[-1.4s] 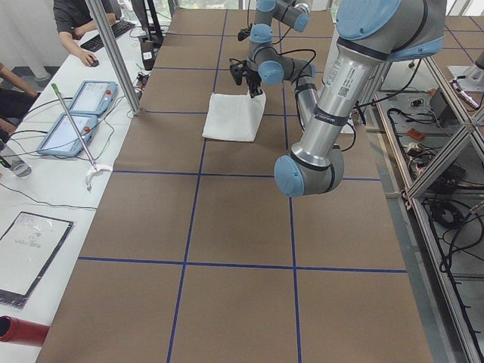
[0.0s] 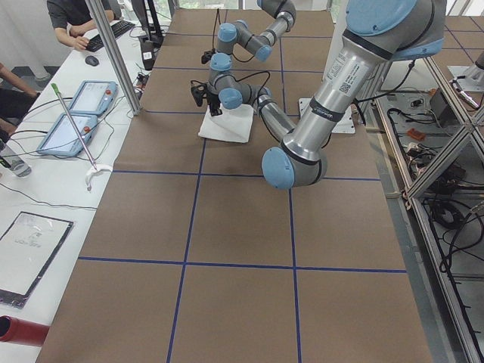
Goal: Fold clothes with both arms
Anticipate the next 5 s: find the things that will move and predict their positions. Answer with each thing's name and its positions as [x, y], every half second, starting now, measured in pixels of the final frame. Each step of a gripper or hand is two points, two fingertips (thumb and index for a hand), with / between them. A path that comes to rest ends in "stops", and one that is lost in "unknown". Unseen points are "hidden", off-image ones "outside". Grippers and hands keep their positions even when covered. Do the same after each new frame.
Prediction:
hand on the left: [85, 41]/[88, 45] [90, 36]/[92, 39] [94, 31]/[97, 34] [97, 27]/[101, 30] stops
hand on the right: [73, 32]/[76, 36] [88, 28]/[92, 32] [103, 24]/[107, 27] [115, 21]/[119, 23] stops
robot's left gripper: [213, 117]/[212, 116] [210, 120]/[207, 114] [204, 126]/[196, 111] [203, 127]/[195, 113] [202, 128]/[193, 113] [203, 134]/[195, 119] [205, 133]/[197, 118] [208, 136]/[203, 120] [200, 155]/[201, 137] [182, 207]/[191, 186] [180, 244]/[193, 221]
robot's right gripper: [219, 94]/[219, 94] [215, 97]/[218, 93] [212, 96]/[220, 88] [224, 105]/[230, 97] [224, 111]/[229, 101] [217, 112]/[221, 102] [201, 105]/[205, 95] [192, 90]/[196, 80] [196, 52]/[196, 43] [208, 23]/[205, 15] [228, 10]/[224, 3]

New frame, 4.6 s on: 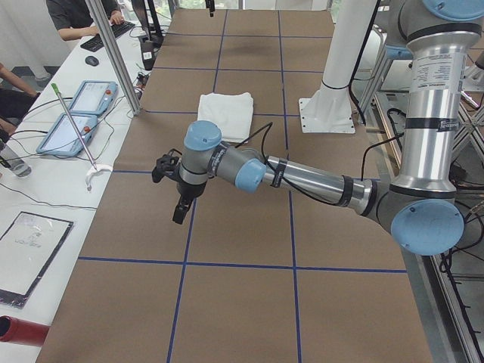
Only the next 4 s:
robot's left gripper: [180, 215]/[190, 194] [180, 244]/[193, 222] [191, 261]/[203, 236] [211, 264]/[218, 238] [216, 261]/[222, 235] stops
robot's right gripper: [211, 20]/[207, 12] [230, 10]/[226, 3] [237, 8]/[235, 1] [237, 6]/outside [239, 5]/[240, 0] stops

